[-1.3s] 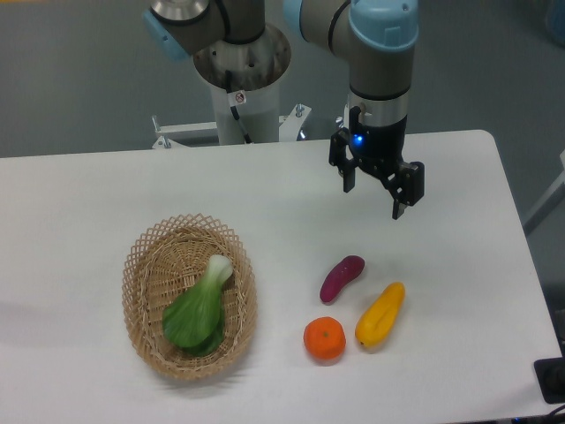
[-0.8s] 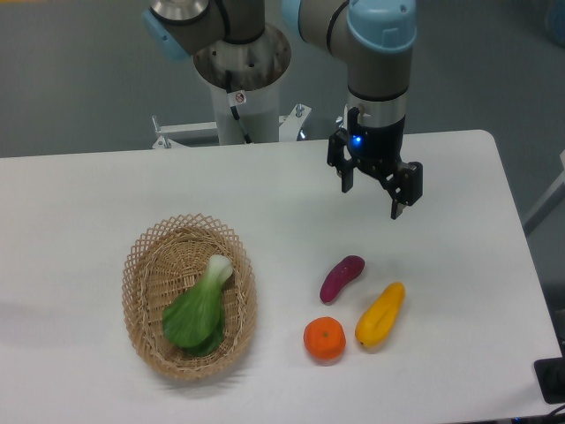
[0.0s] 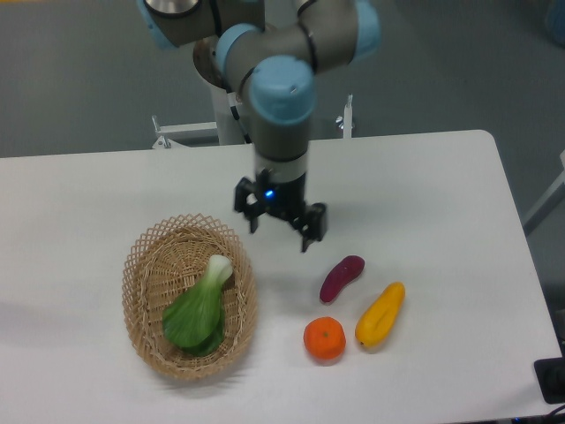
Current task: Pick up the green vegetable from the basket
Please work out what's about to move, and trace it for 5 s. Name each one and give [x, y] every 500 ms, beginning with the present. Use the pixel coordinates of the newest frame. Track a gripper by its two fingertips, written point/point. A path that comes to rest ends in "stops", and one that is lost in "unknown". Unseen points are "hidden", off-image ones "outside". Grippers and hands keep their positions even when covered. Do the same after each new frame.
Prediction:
green bok choy: [198, 310] [198, 310] [198, 310] [198, 310] [196, 310] [193, 314] [216, 305] [252, 291] [299, 260] [343, 231] [343, 231]
gripper: [303, 245]/[255, 228] [249, 283]/[207, 265] [231, 292]/[192, 271] [227, 292]/[189, 271] [230, 292]/[201, 276] [222, 291]/[207, 282] [227, 291]/[211, 282] [271, 275]/[253, 266] [353, 228]/[335, 217] [374, 211]/[355, 200] [373, 212]/[355, 200]

